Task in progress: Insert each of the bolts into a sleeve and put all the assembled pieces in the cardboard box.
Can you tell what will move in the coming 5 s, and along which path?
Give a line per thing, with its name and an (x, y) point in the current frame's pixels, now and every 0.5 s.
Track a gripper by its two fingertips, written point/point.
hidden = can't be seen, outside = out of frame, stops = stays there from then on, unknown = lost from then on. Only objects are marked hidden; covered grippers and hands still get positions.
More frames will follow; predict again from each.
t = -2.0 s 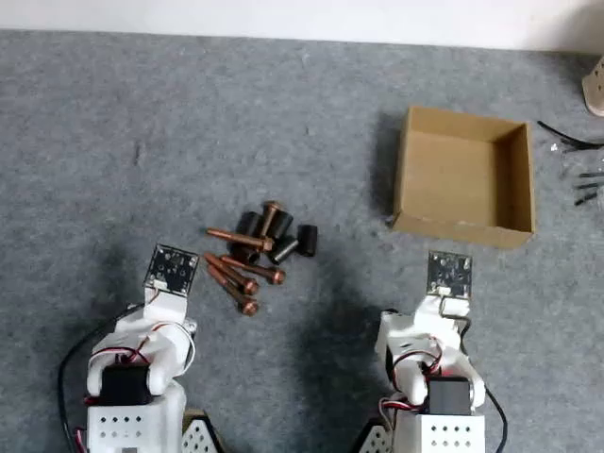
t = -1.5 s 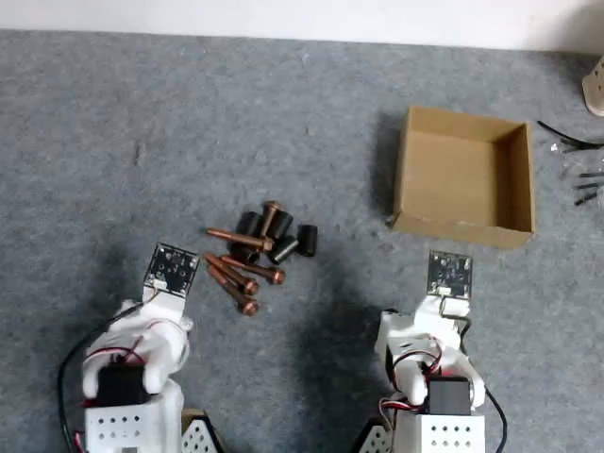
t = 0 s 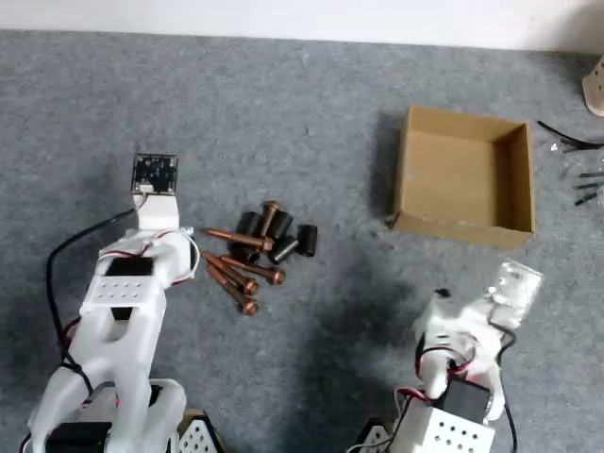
black sleeve: (307, 240) (307, 240) hidden hidden hidden hidden hidden hidden (335, 226) stops
black sleeve: (283, 250) (283, 250) hidden hidden hidden (287, 239) stops
copper bolt: (254, 269) (254, 269) (254, 269) (253, 270) (251, 271) (250, 272) (250, 272) (250, 272) (250, 272) (250, 272) (244, 278)
left gripper: (160, 236)/(171, 236) (158, 236)/(168, 236) (158, 236)/(168, 236) (158, 236)/(168, 236) (158, 236)/(168, 236) (158, 236)/(168, 236) (158, 236)/(168, 236) (171, 234)/(182, 234) (202, 229)/(216, 236) (217, 228)/(231, 247) (217, 232)/(232, 254)
right gripper: (437, 292)/(447, 293) (384, 272)/(399, 270) (313, 242)/(340, 240) (301, 235)/(329, 233) (304, 234)/(332, 234) (308, 232)/(334, 234) (319, 231)/(340, 234) (327, 229)/(347, 230) (326, 225)/(345, 224) stops

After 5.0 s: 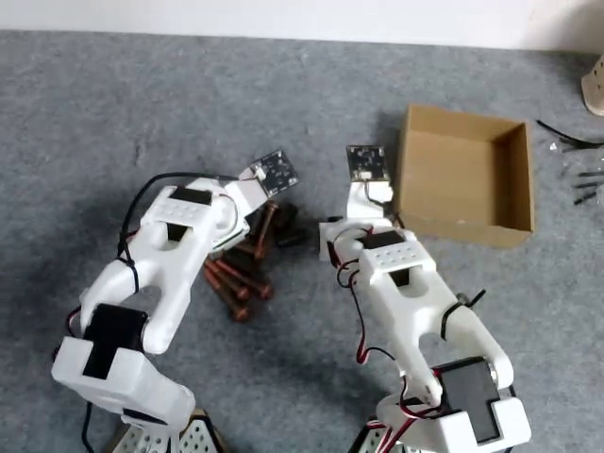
black sleeve: (335, 226) (336, 226) (339, 226) (339, 226) (339, 226) (339, 226) (339, 226) (338, 225) (337, 225) (308, 227) (259, 254)
copper bolt: (237, 245) (235, 250) (237, 254) (233, 259) (233, 259) (236, 259) (236, 258) (237, 258) hidden hidden (203, 185)
copper bolt: (244, 278) (242, 283) (242, 283) (233, 293) (233, 293) (216, 307) stops
copper bolt: (226, 277) (223, 281) (223, 281) (210, 292) (210, 292) (197, 296) stops
copper bolt: (226, 294) (220, 297) (220, 298) (205, 309) (205, 309) (187, 314) stops
black sleeve: (240, 260) (239, 262) hidden (234, 277) (234, 277) (226, 283) stops
left gripper: (217, 232)/(232, 254) (221, 237)/(234, 259) (229, 244)/(239, 267) (227, 250)/(234, 274) (226, 247)/(231, 270) (233, 248)/(233, 275) (234, 248)/(234, 270) (234, 239)/(236, 250) (225, 208)/(233, 216) (201, 193)/(213, 198) (194, 176)/(214, 179)
right gripper: (326, 225)/(345, 224) (327, 225)/(346, 224) (329, 225)/(349, 224) (329, 225)/(349, 224) (329, 225)/(349, 224) (329, 225)/(349, 224) (329, 225)/(349, 224) (328, 226)/(348, 225) (326, 228)/(346, 228) (297, 235)/(317, 230) (250, 262)/(268, 252)

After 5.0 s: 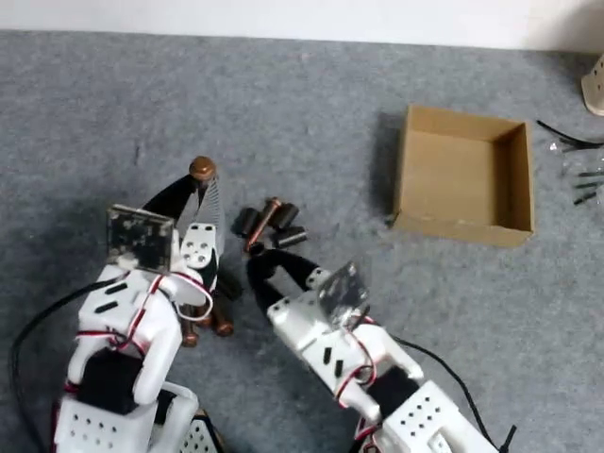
black sleeve: (259, 254) (256, 253) (254, 253) (255, 253) (258, 254) (257, 255) (258, 254) (275, 244) (318, 218) (384, 176) (424, 150)
copper bolt: (203, 185) (217, 195) (231, 205) (224, 215) (238, 224) (245, 242) (256, 250) (274, 242) (318, 216) (384, 177) (424, 154)
left gripper: (194, 176)/(214, 179) (200, 186)/(223, 185) (206, 195)/(231, 190) (199, 204)/(226, 199) (217, 212)/(241, 209) (226, 231)/(249, 227) (212, 225)/(276, 226) (201, 214)/(259, 215) (176, 205)/(191, 202) (175, 208)/(185, 205) (174, 210)/(183, 207)
right gripper: (250, 262)/(268, 252) (244, 263)/(265, 247) (239, 264)/(262, 243) (242, 261)/(263, 241) (244, 264)/(264, 242) (245, 267)/(267, 244) (247, 265)/(269, 243) (264, 251)/(286, 232) (307, 214)/(329, 207) (372, 175)/(394, 177) (414, 158)/(437, 165)

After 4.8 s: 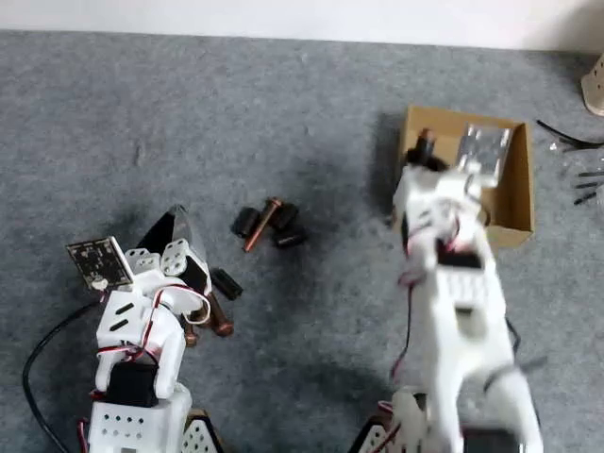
black sleeve: (424, 150) hidden hidden hidden (451, 193) stops
copper bolt: (424, 154) hidden hidden hidden (445, 197) stops
right gripper: (411, 152)/(433, 159) (419, 167)/(444, 175) (428, 181)/(455, 191) (361, 214)/(389, 215) (291, 243)/(318, 236) (281, 241)/(308, 236) (291, 238)/(313, 237) (298, 236)/(319, 236) (316, 243)/(336, 240) (346, 260)/(365, 254) (358, 270)/(377, 269)

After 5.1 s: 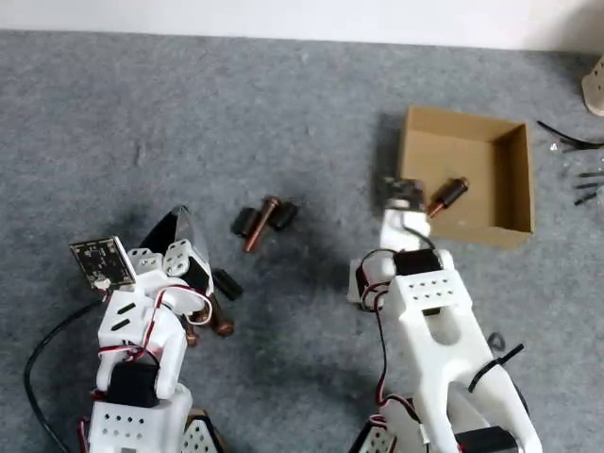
right gripper: (361, 270)/(380, 272) (360, 273)/(377, 280) (350, 271)/(368, 279) (364, 270)/(383, 278) (377, 268)/(396, 275) (383, 260)/(403, 265) (389, 269)/(408, 274) (393, 291)/(413, 294) (398, 308)/(418, 311) (407, 303)/(426, 306) (425, 305)/(445, 310)

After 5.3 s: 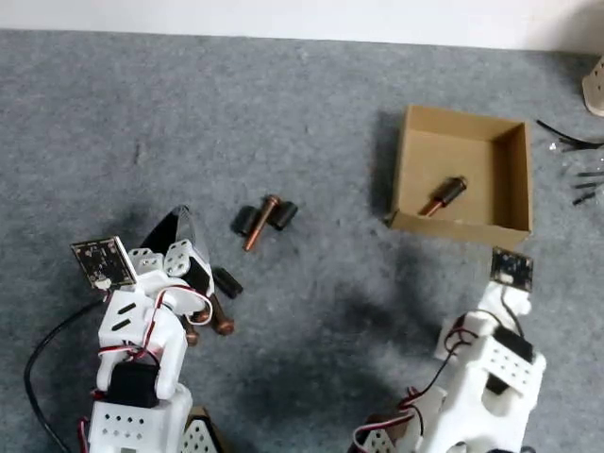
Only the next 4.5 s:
left gripper: (176, 210)/(185, 207) (176, 210)/(185, 207) (176, 210)/(185, 207) (176, 210)/(185, 207) (201, 215)/(223, 212) (217, 232)/(239, 226) (201, 239)/(225, 234) (197, 255)/(221, 251) (199, 274)/(222, 270) (200, 293)/(223, 289)
right gripper: (444, 326)/(462, 332) (483, 368)/(502, 373) (477, 322)/(496, 328) (461, 253)/(479, 260) (414, 198)/(435, 205) (407, 207)/(428, 212) stops

